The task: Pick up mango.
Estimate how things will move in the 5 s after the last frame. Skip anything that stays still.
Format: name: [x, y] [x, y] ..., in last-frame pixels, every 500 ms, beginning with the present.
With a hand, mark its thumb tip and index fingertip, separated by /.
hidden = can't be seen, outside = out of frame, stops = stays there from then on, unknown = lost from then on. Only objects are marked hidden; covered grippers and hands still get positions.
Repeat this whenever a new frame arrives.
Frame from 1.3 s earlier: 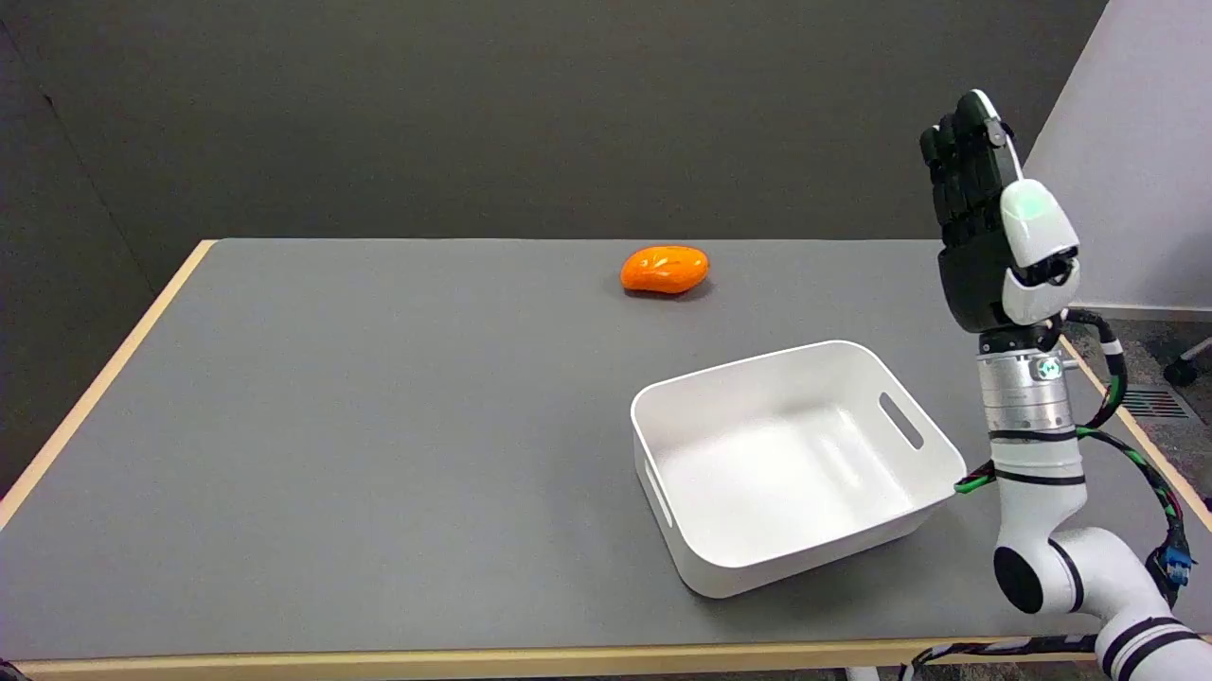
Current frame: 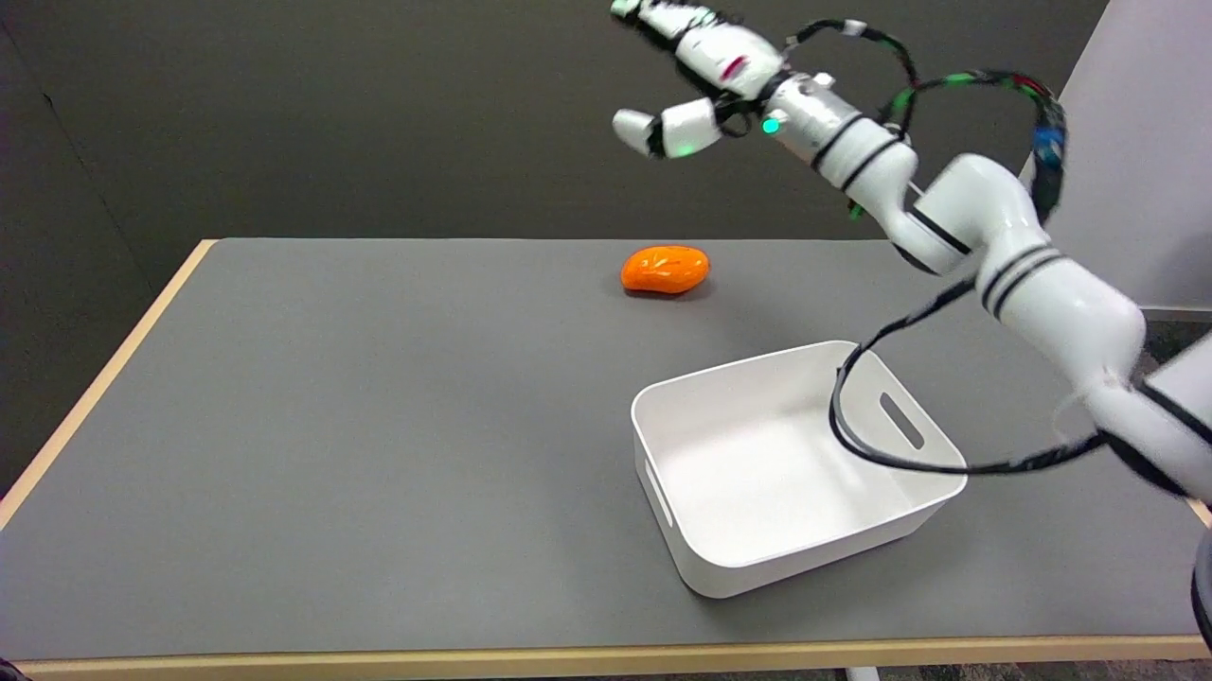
five-fingered robot hand: [619, 121]/[617, 8] [662, 172]/[654, 80] [681, 216]/[673, 138] [661, 254]/[652, 189] [645, 268]/[641, 203] [632, 277]/[635, 208] [617, 286]/[629, 223] [619, 293]/[626, 231] [633, 292]/[643, 224] [635, 299]/[646, 235] [644, 322]/[640, 255]

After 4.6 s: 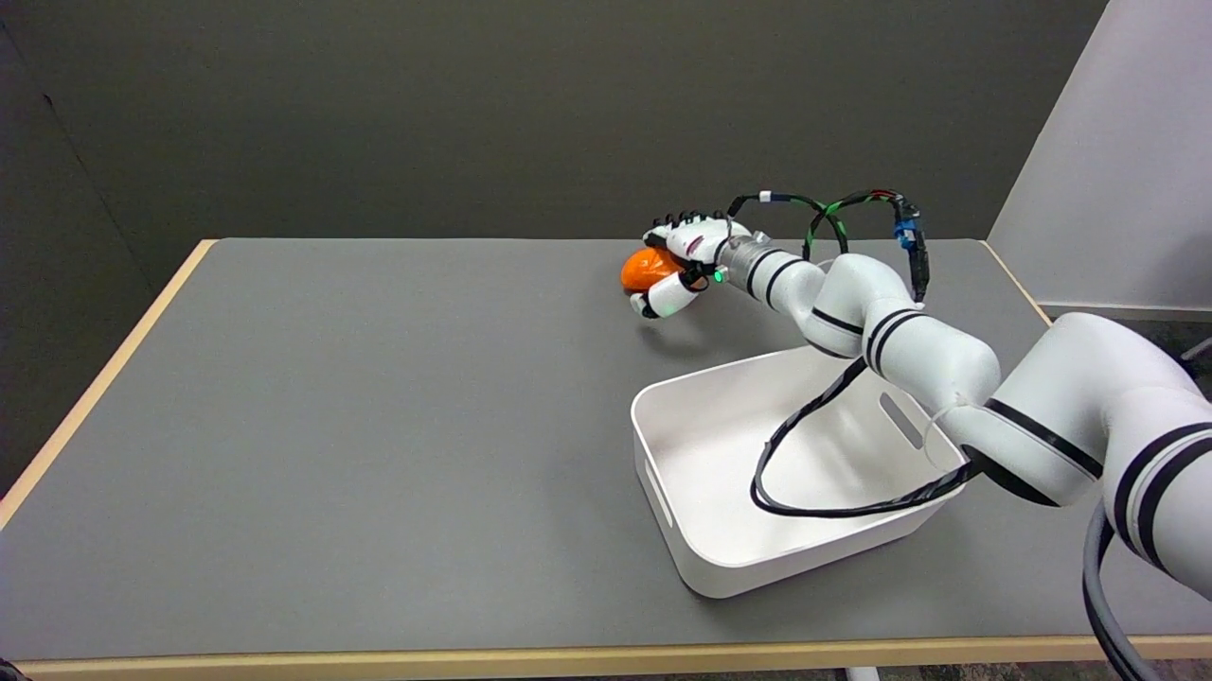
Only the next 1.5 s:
five-fingered robot hand: [634, 301]/[646, 238] [649, 322]/[642, 257] [666, 321]/[647, 256] [648, 303]/[646, 227]

